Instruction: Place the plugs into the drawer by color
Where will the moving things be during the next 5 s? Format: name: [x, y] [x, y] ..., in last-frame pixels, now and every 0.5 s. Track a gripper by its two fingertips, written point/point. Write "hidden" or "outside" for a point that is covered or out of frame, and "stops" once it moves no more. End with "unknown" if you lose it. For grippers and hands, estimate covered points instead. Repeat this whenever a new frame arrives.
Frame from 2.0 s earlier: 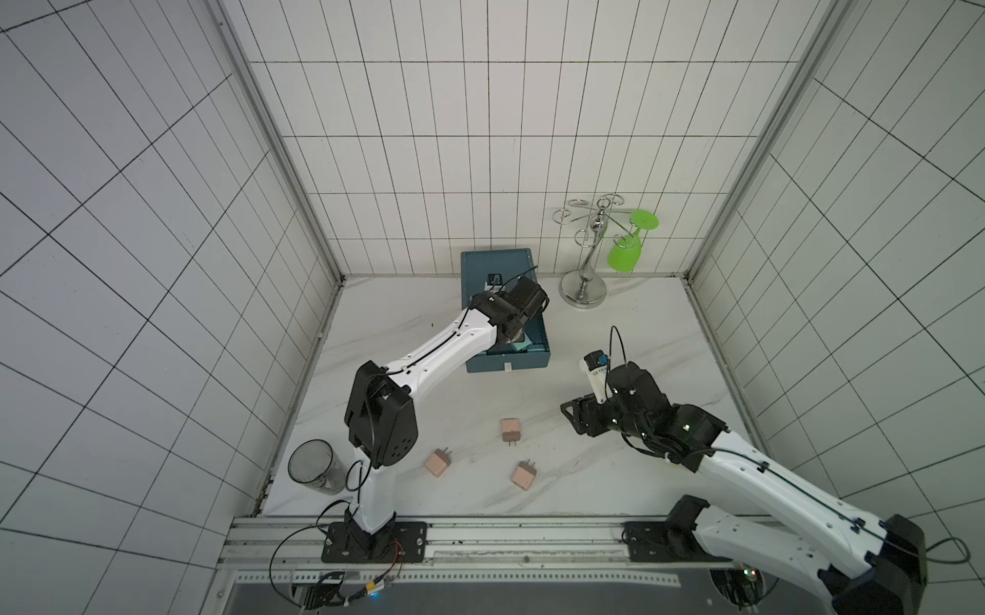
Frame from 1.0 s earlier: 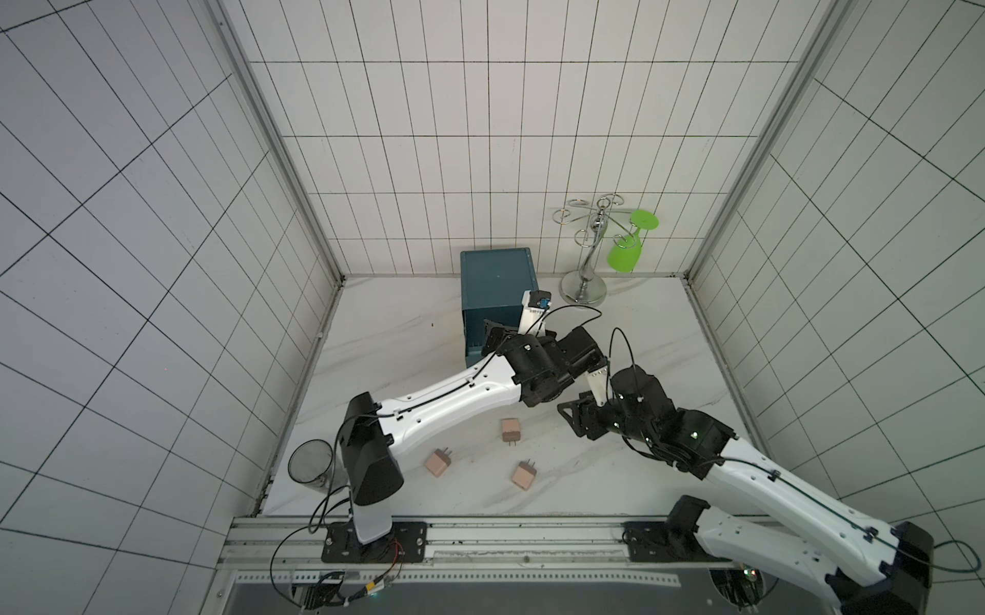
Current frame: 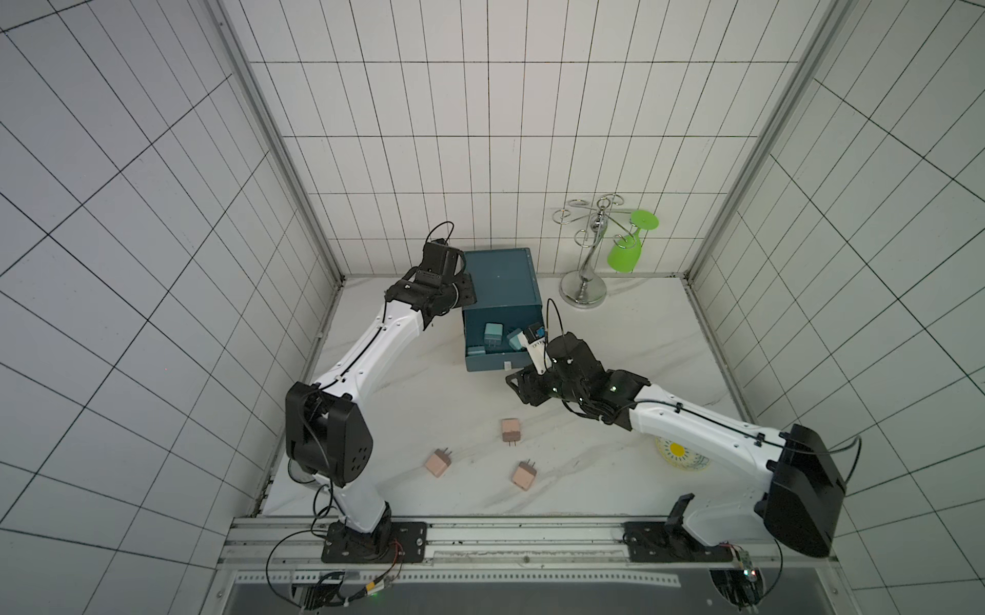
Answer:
teal upper drawer: [506, 340] [504, 327] [500, 306] [499, 291] stops
teal middle drawer: hidden hidden hidden [500, 309] [500, 309] [500, 309] [500, 309] [500, 308] [500, 331] [502, 344] [502, 344]
robot's left gripper: [453, 292]/[473, 288] [463, 286]/[469, 284] [464, 284]/[469, 283] [463, 288]/[472, 286] [460, 330]/[482, 322] [481, 352]/[494, 344] [492, 341]/[503, 333] [501, 333]/[501, 333] [501, 359]/[501, 359] [498, 379]/[505, 376] [491, 395]/[503, 392]
robot's right gripper: [507, 379]/[525, 370] [492, 359]/[506, 352] [489, 329]/[504, 322] [491, 323]/[507, 315] [526, 304]/[549, 299] [530, 292]/[547, 291] [530, 292]/[545, 291] [529, 292]/[542, 290] [532, 291]/[545, 290] [530, 292]/[546, 291] [544, 307]/[564, 308]

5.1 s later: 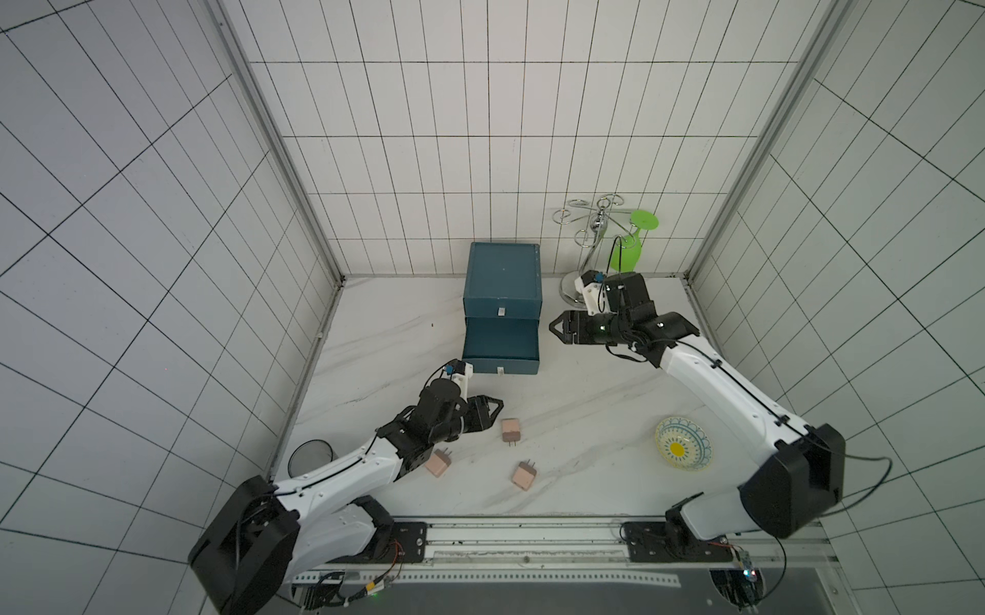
pink plug: [523, 475] [523, 475] hidden hidden hidden hidden [529, 412] [511, 344] hidden hidden hidden
robot's left gripper: [489, 406]/[502, 404] [468, 435]/[484, 435] [460, 442]/[478, 442] [461, 443]/[480, 444] [459, 435]/[483, 436] [462, 431]/[486, 433] [463, 383]/[483, 381] stops
robot's right gripper: [548, 328]/[571, 328] [519, 460]/[547, 448] [507, 483]/[538, 471] [505, 479]/[528, 471] [513, 482]/[533, 475] [522, 490]/[537, 484] [529, 413]/[545, 409] [502, 348]/[518, 344] [512, 350]/[527, 345] stops

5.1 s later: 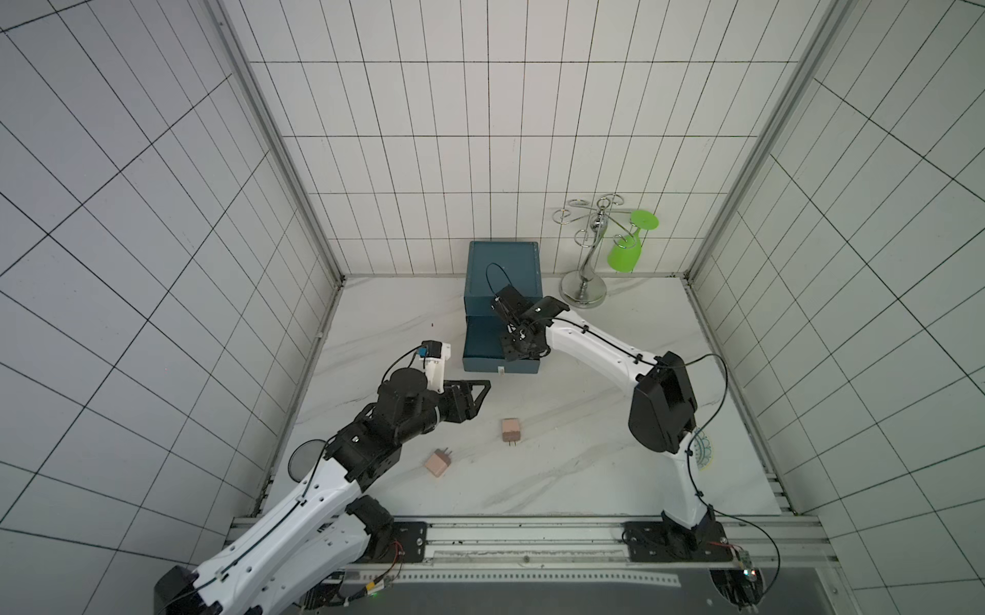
robot's left gripper: [467, 384]/[489, 384] [455, 393]/[483, 391] [425, 439]/[465, 434] [425, 458]/[460, 455] [434, 466]/[461, 464] [445, 458]/[462, 457] [480, 374]/[497, 373] [479, 340]/[496, 340] [474, 343]/[490, 343] [476, 346]/[496, 346] [471, 337]/[501, 334]
robot's right gripper: [510, 351]/[527, 347] [511, 350]/[529, 345] [537, 391]/[555, 384] [533, 401]/[549, 394] [537, 397]/[554, 390] [539, 398]/[555, 391] [542, 397]/[556, 390] [555, 386]/[571, 379] [554, 387]/[570, 381] [552, 392]/[568, 385] [542, 408]/[561, 400]

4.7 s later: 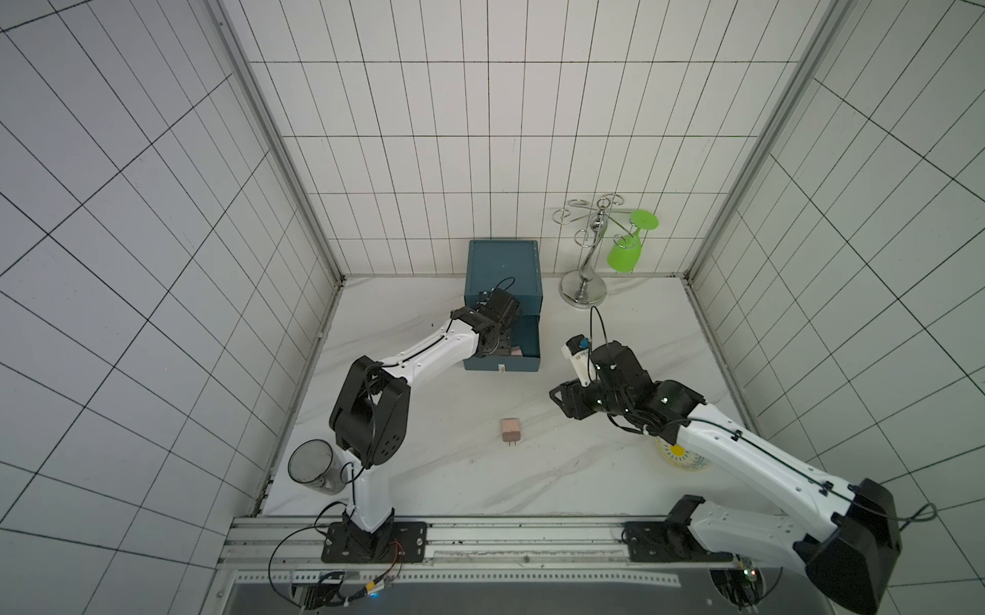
teal middle drawer: [502, 341] [502, 341] [502, 341] [502, 341] [502, 341] [502, 341] [502, 341] [502, 341] [502, 340] [502, 331] [503, 309]
pink plug: [511, 430] [511, 430] hidden hidden [508, 363] [502, 340] hidden [499, 338] [498, 337] [497, 329] hidden
robot's left gripper: [473, 345]/[500, 345] [462, 341]/[493, 336] [446, 356]/[480, 350] [450, 357]/[485, 351] [426, 355]/[458, 344] [442, 356]/[470, 346] [448, 358]/[475, 348] [433, 330]/[465, 317] [455, 271]/[479, 265] [467, 275]/[472, 274] [468, 276]/[473, 275]
robot's right gripper: [550, 395]/[569, 387] [522, 433]/[545, 420] [495, 434]/[523, 423] [503, 443]/[521, 436] [507, 407]/[522, 402] [497, 349]/[512, 345] [504, 348]/[518, 344] [498, 349]/[518, 343] [499, 371]/[515, 365] [489, 376]/[504, 370] [490, 343]/[506, 334]

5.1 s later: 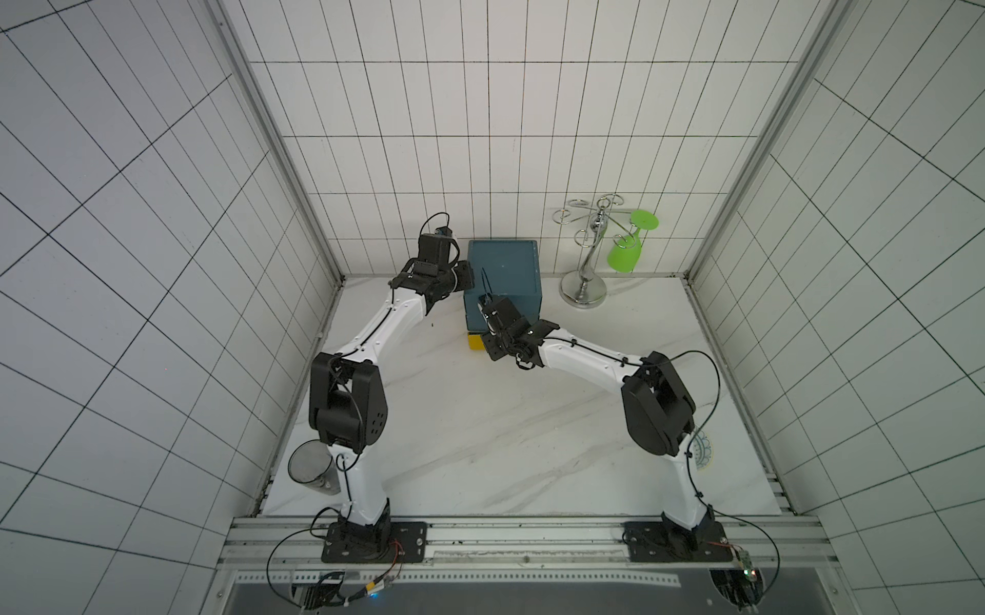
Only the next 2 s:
robot's left gripper: [468, 276]/[473, 275] [433, 298]/[467, 291] [382, 359]/[422, 346] [356, 377]/[394, 363] [360, 360]/[396, 348]
robot's right gripper: [489, 338]/[505, 330] [485, 335]/[519, 310] [616, 331]/[657, 330] [642, 353]/[682, 361] [638, 352]/[676, 357]

